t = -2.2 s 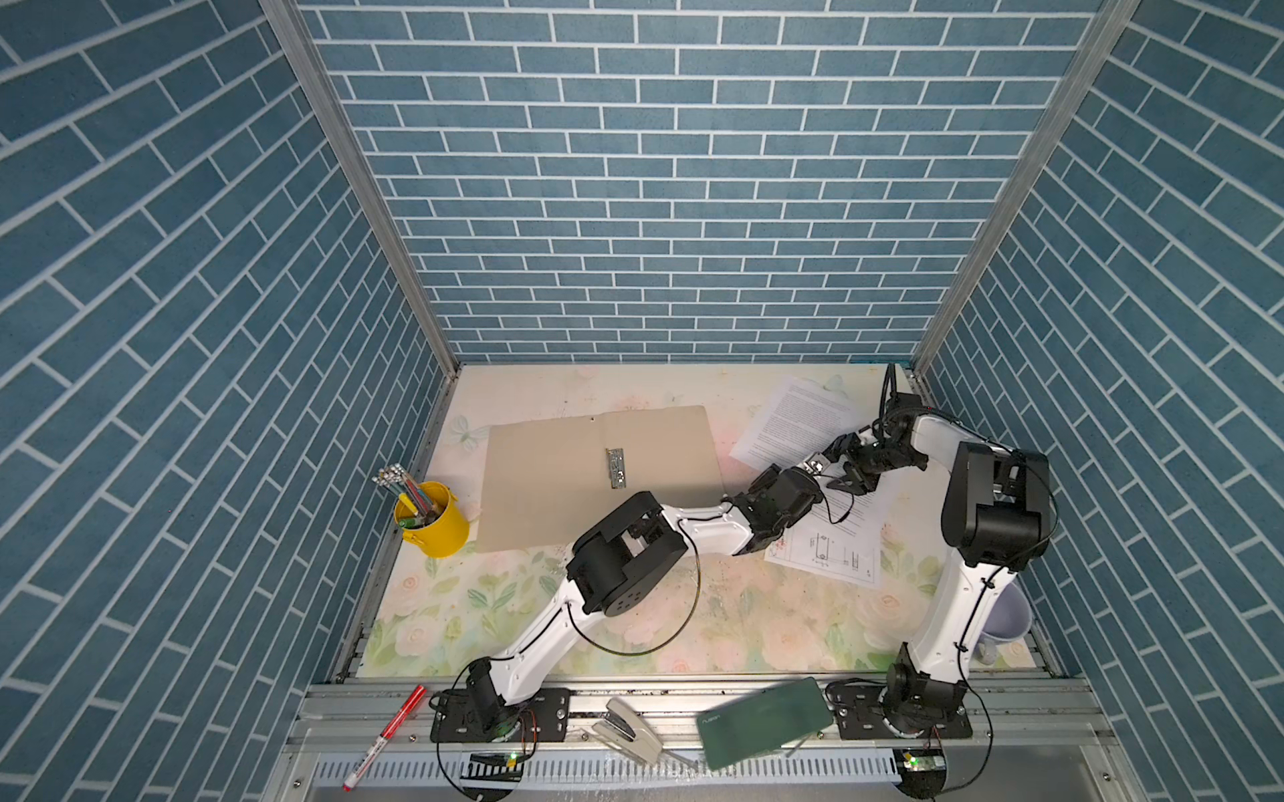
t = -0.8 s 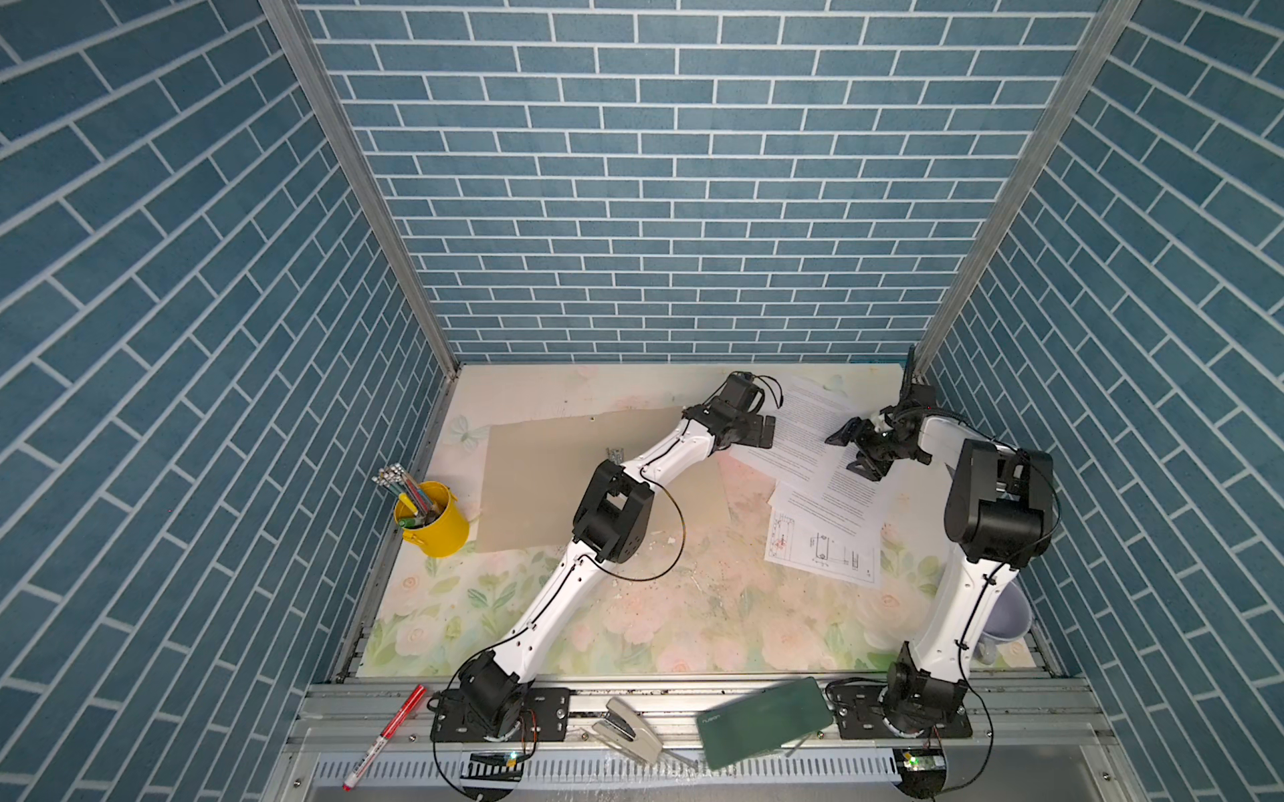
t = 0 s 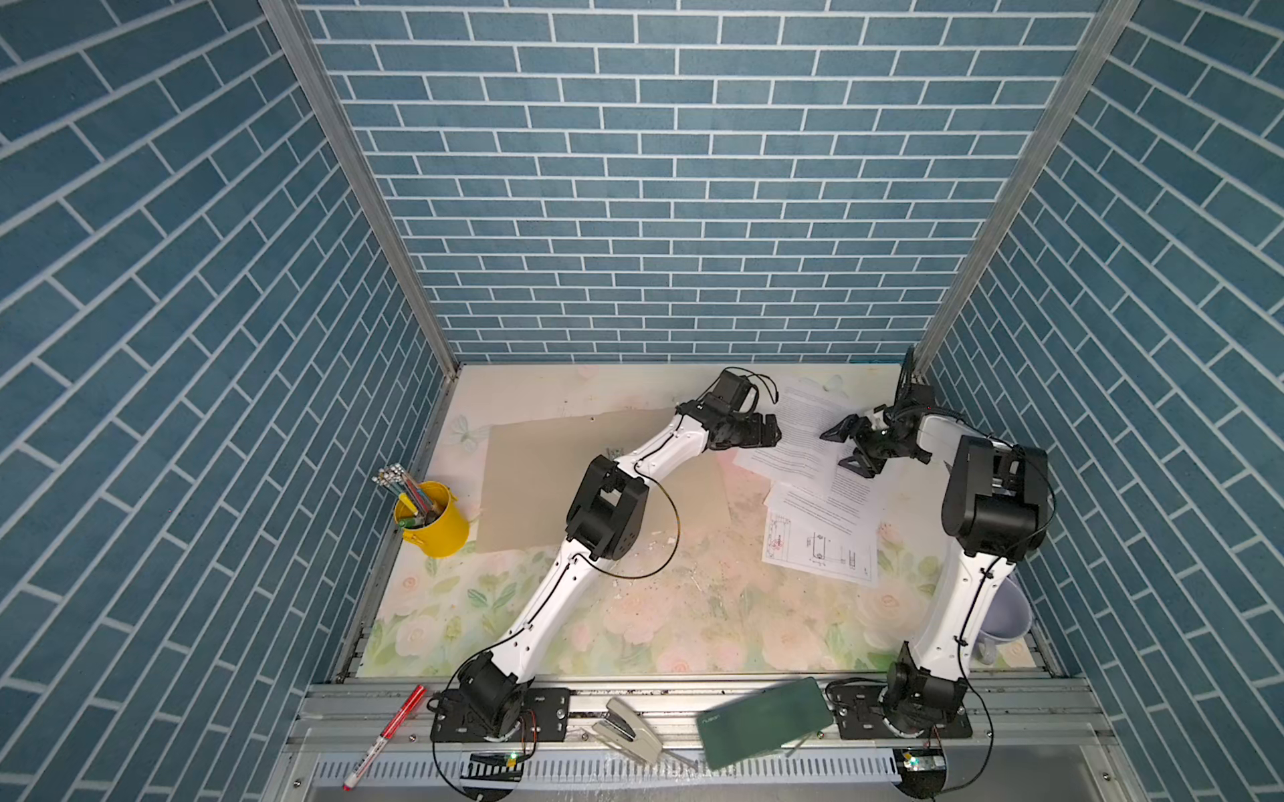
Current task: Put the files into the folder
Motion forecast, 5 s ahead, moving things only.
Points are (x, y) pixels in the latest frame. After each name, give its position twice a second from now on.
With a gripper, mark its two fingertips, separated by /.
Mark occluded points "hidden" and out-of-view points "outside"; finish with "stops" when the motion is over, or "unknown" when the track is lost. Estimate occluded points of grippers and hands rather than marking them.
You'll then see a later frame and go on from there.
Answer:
robot's left gripper: (743, 440)/(780, 438) (750, 448)/(785, 442) (762, 456)/(798, 451) (749, 455)/(787, 457) (743, 460)/(776, 486) (776, 461)/(802, 496) (793, 458)/(816, 491) (782, 471)/(802, 502) (789, 468)/(809, 497) stops

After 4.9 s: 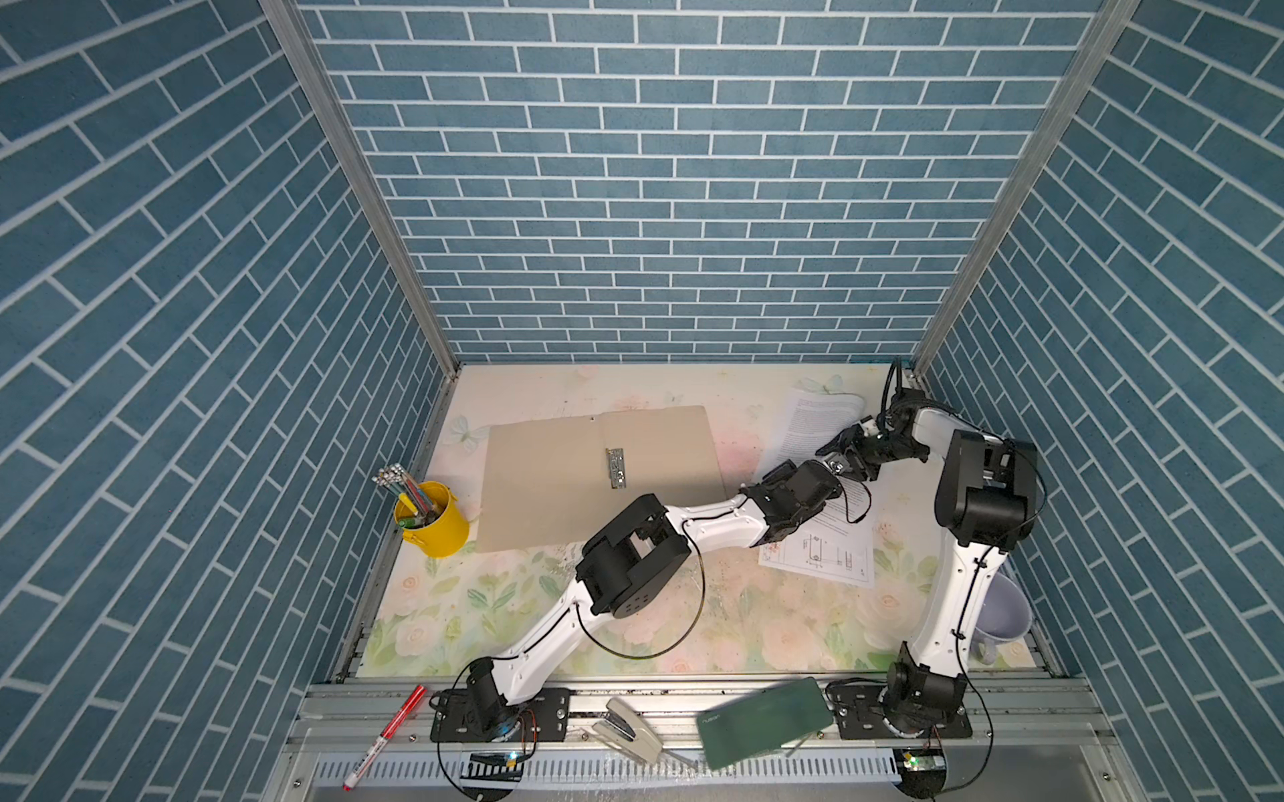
white printed text sheet: (816, 443) (816, 444) (816, 447) (816, 449) (818, 446) (822, 445) (827, 448) (833, 450) (834, 429) (780, 393) (719, 391)
robot's left gripper: (789, 468)/(809, 492) (790, 472)/(807, 493) (796, 475)/(807, 487) (799, 477)/(805, 484) (804, 479)/(805, 480) (806, 480)/(807, 480) (814, 483)/(815, 484) (799, 464)/(827, 497) (741, 447)/(783, 478) (609, 439)/(657, 442) (591, 470)/(634, 467)
robot's right gripper: (817, 454)/(828, 471) (817, 455)/(828, 471) (817, 458)/(827, 474) (816, 459)/(828, 476) (820, 458)/(834, 480) (842, 444)/(854, 465) (849, 447)/(852, 454) (851, 451)/(851, 451) (841, 432)/(842, 432) (772, 368)/(772, 369) (713, 356)/(713, 356)

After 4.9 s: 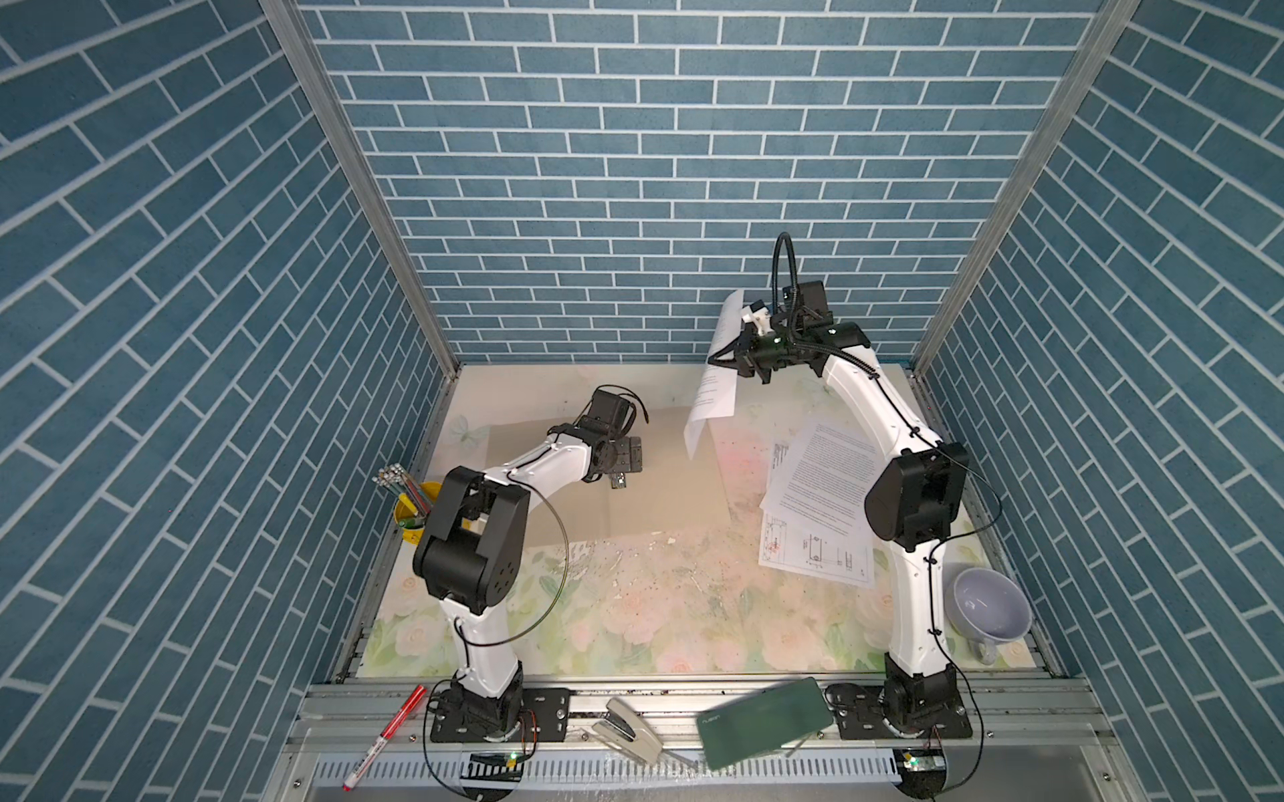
white printed text sheet: (716, 375) (728, 435) (723, 433) (716, 383) (688, 392) (656, 417) (633, 431) (630, 426) (612, 421) (603, 423) (593, 425)
tan folder with metal clip: (606, 477) (614, 477) (631, 478) (643, 479) stops
robot's left gripper: (587, 460)/(632, 457) (611, 470)/(648, 464) (645, 474)/(680, 466) (630, 460)/(667, 447) (548, 483)/(587, 459) (525, 497)/(561, 469) (521, 511)/(556, 481) (517, 524)/(553, 494) stops
robot's right gripper: (711, 359)/(711, 360) (738, 420)/(738, 420) (752, 441)/(753, 441) (723, 375)/(723, 375) (644, 385)/(644, 385) (627, 373)/(627, 373) (660, 432)/(661, 432) (649, 427)/(649, 426) (629, 423)/(630, 422) (619, 428)/(619, 428) (610, 427)/(611, 427)

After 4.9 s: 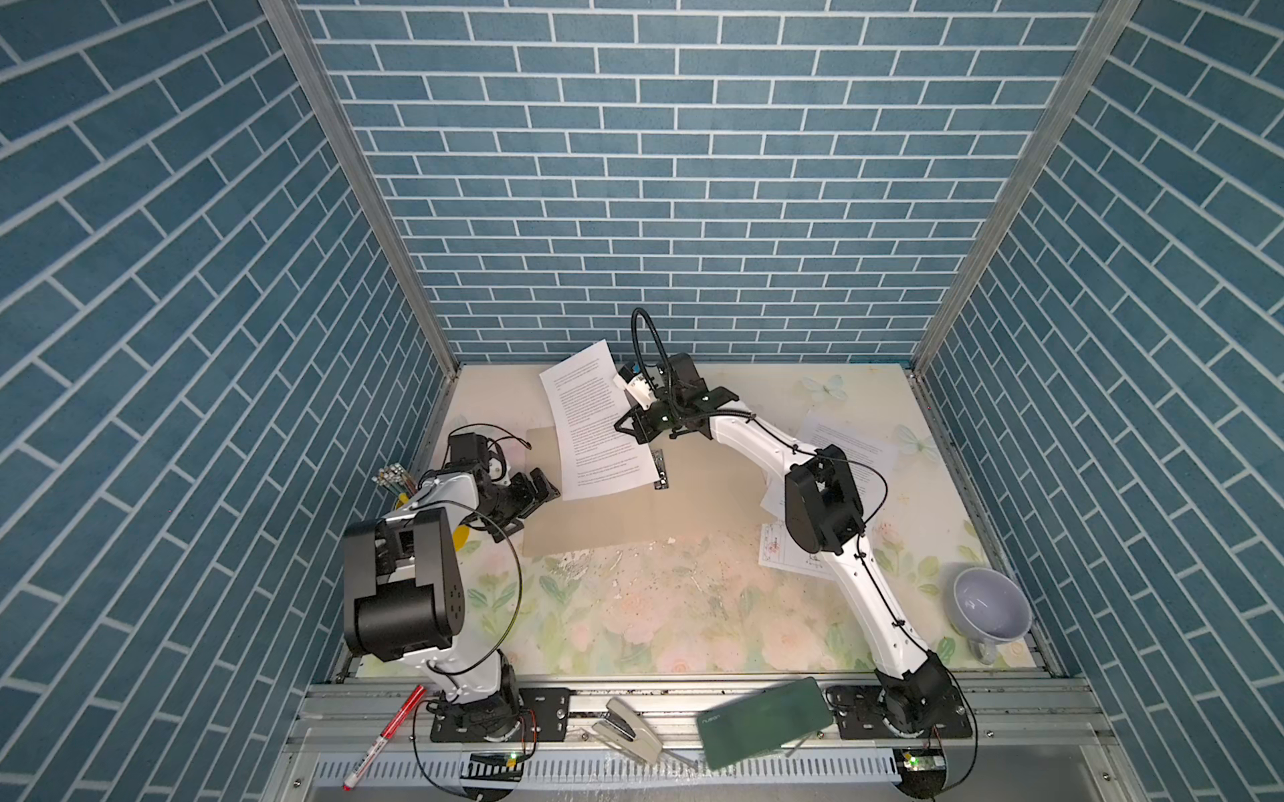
white printed text sheet: (596, 423) (586, 429) (586, 431) (582, 436) (582, 445) (584, 460) (589, 466) stops
robot's right gripper: (613, 428)/(614, 427) (603, 433)/(603, 433) (600, 434)/(601, 433) (596, 441)/(597, 441) (595, 448)/(595, 447) (598, 460)/(598, 459) (607, 466)/(607, 466) (610, 461)/(617, 460) (611, 455)/(616, 455) (617, 458)/(617, 458) (620, 469)/(620, 469)

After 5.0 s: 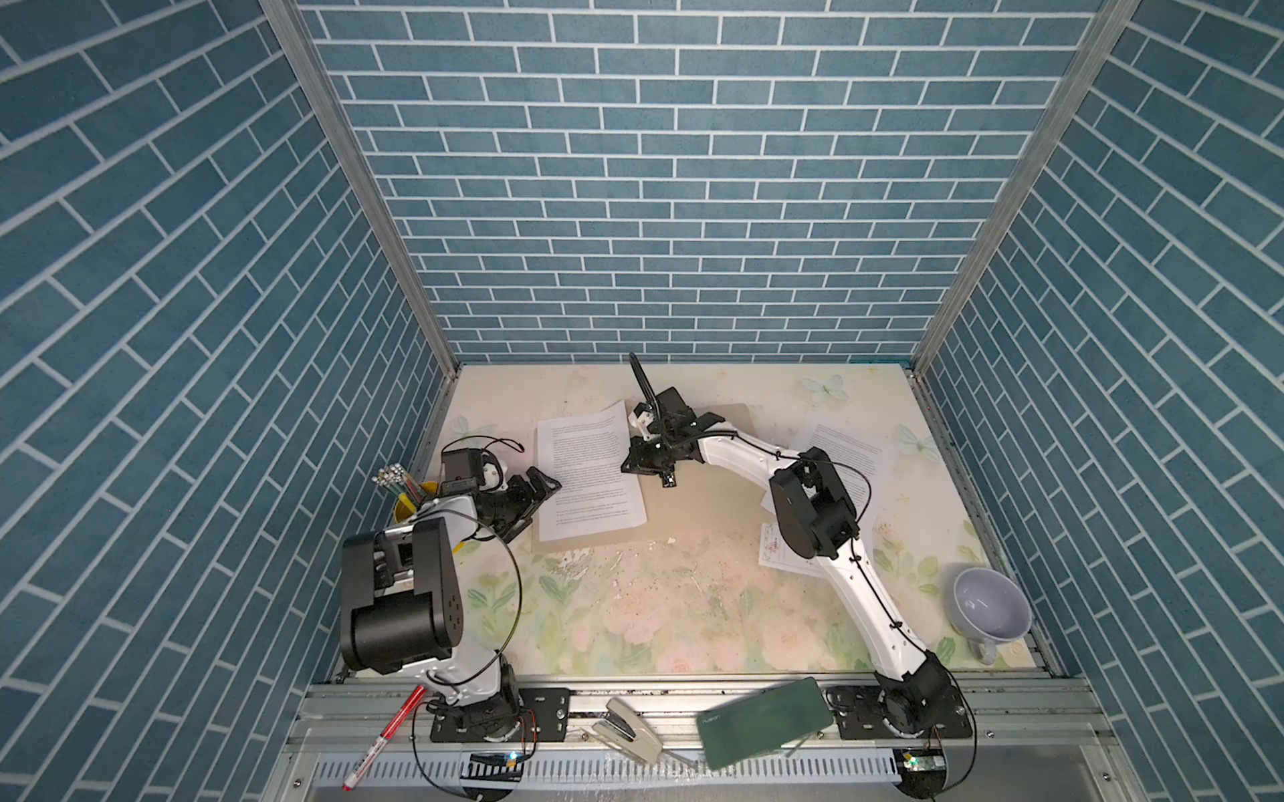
robot's left gripper: (534, 518)/(560, 486) (534, 518)/(561, 486) (535, 517)/(562, 486) (537, 516)/(562, 484) (538, 514)/(563, 482) (537, 514)/(562, 482) (523, 524)/(552, 490) (541, 502)/(575, 473) (622, 462)/(638, 452) (653, 454)/(661, 448) (658, 450)/(662, 447)
robot's right gripper: (620, 469)/(620, 469) (622, 472)/(623, 472) (622, 476)/(622, 476) (620, 476)/(620, 476) (618, 478)/(619, 478) (616, 477)/(626, 477) (624, 457)/(642, 458) (665, 448)/(681, 451) (680, 461)/(688, 463) (679, 473)/(687, 476) (682, 480)/(690, 483)

